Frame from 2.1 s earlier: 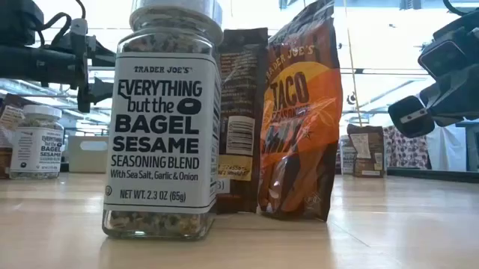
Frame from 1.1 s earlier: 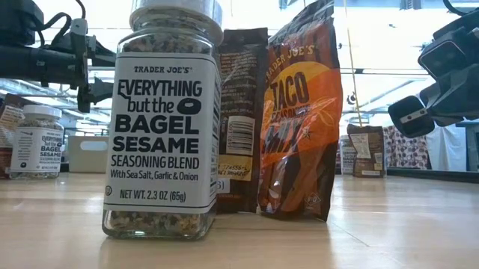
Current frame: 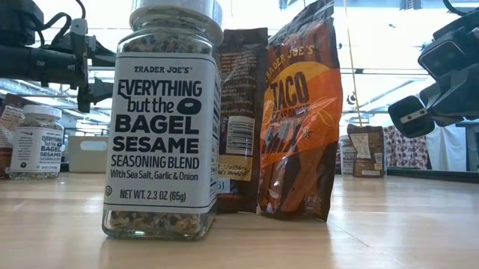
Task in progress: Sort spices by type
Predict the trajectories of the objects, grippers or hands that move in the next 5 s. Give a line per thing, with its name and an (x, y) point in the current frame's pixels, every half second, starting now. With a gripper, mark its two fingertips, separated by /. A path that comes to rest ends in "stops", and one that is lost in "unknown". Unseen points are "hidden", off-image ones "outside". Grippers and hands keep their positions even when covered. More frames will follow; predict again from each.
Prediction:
robot's left gripper: (132, 89)/(135, 66) (132, 89)/(135, 66) (132, 89)/(135, 67) (131, 89)/(135, 68) (134, 78)/(132, 54) (152, 69)/(153, 52) (160, 63)/(158, 51) (159, 65)/(156, 54) (158, 56)/(144, 41) (157, 38)/(136, 19) (161, 29)/(133, 7)
robot's right gripper: (435, 109)/(435, 109) (434, 108)/(434, 108) (390, 35)/(390, 35) (320, 36)/(320, 36) (286, 51)/(285, 52) (278, 62)/(278, 68) (243, 67)/(247, 76) (209, 81)/(215, 89) (190, 51)/(182, 49) (175, 35)/(168, 30) (171, 34)/(161, 21)

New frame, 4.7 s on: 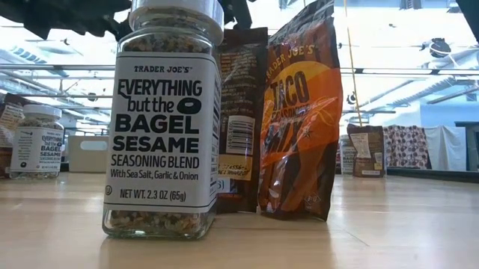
robot's left gripper: (157, 26)/(131, 4) (163, 33)/(136, 11) (163, 33)/(136, 12) (163, 35)/(137, 14) (163, 35)/(137, 14) (163, 36)/(137, 15) (164, 37)/(138, 16) (164, 37)/(138, 17) (164, 37)/(138, 17) stops
robot's right gripper: (170, 32)/(163, 24) (176, 44)/(167, 29) (204, 70)/(191, 60) (198, 34)/(181, 24) (200, 42)/(183, 30) (243, 87)/(232, 86) (249, 91)/(240, 92) (244, 98)/(232, 94) (255, 101)/(241, 100) (257, 115)/(241, 116) (258, 142)/(241, 140)

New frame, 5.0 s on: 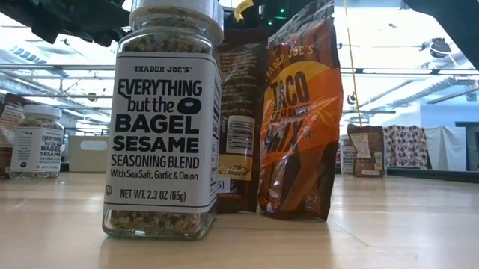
robot's left gripper: (163, 40)/(137, 20) (163, 40)/(137, 21) (163, 40)/(137, 21) (164, 42)/(140, 24) (164, 44)/(140, 24) (163, 46)/(140, 26) (160, 58)/(138, 37) (160, 45)/(134, 20) (162, 33)/(134, 8) stops
robot's right gripper: (258, 142)/(241, 140) (257, 142)/(242, 140) (259, 136)/(245, 133) (279, 124)/(267, 125) (296, 69)/(291, 81) (344, 7)/(335, 34) outside outside outside outside outside

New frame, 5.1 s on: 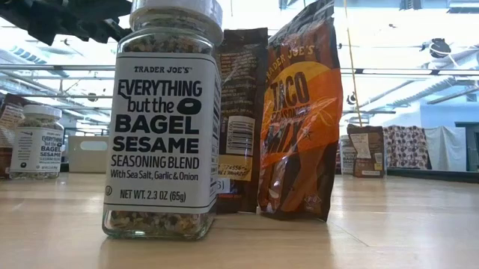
robot's left gripper: (162, 34)/(134, 9) (162, 34)/(134, 9) (162, 34)/(134, 9) (162, 33)/(134, 9) (162, 33)/(134, 9) (162, 33)/(134, 9) (162, 33)/(134, 9) (162, 33)/(134, 9) (162, 33)/(134, 9) (162, 33)/(134, 9) (154, 56)/(131, 34)
robot's right gripper: outside outside outside outside outside outside outside outside outside (362, 27)/(373, 55) outside

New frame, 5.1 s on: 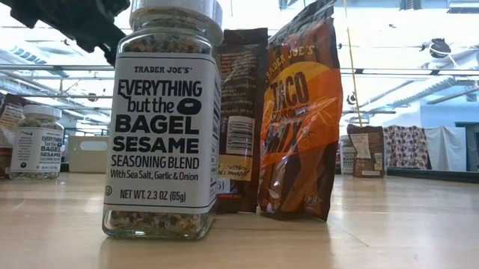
robot's left gripper: (150, 65)/(131, 45) (152, 55)/(137, 39) (162, 49)/(149, 40) (161, 61)/(149, 52) (164, 71)/(154, 64) (164, 71)/(154, 64) (164, 71)/(154, 64) (164, 71)/(154, 64) (164, 71)/(154, 64) (160, 93)/(159, 93) (161, 103)/(160, 105)
robot's right gripper: outside (251, 34)/(264, 50) (229, 72)/(244, 77) (218, 116)/(233, 117) (216, 122)/(231, 126) (216, 122)/(231, 126) (216, 124)/(232, 129) (213, 133)/(229, 134) (219, 137)/(235, 138) (217, 136)/(233, 137) (218, 136)/(231, 137)

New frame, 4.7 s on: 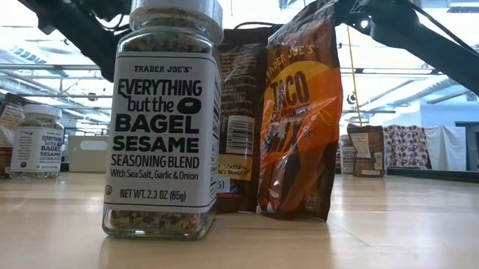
silver spice tin: hidden hidden hidden hidden hidden hidden (256, 21) (320, 6) hidden hidden hidden
robot's left gripper: (160, 101)/(160, 103) (164, 102)/(162, 102) (163, 99)/(163, 99) (156, 84)/(155, 84) (154, 83)/(154, 83) (154, 82)/(154, 81) (154, 81)/(154, 80) (152, 80)/(151, 79) (148, 71)/(146, 70) (152, 62)/(151, 61) (153, 61)/(152, 60)
robot's right gripper: (217, 136)/(233, 137) (218, 135)/(230, 136) (217, 135)/(229, 136) (217, 129)/(228, 130) (219, 84)/(231, 89) (232, 39)/(241, 52) outside/(256, 20) outside outside outside outside

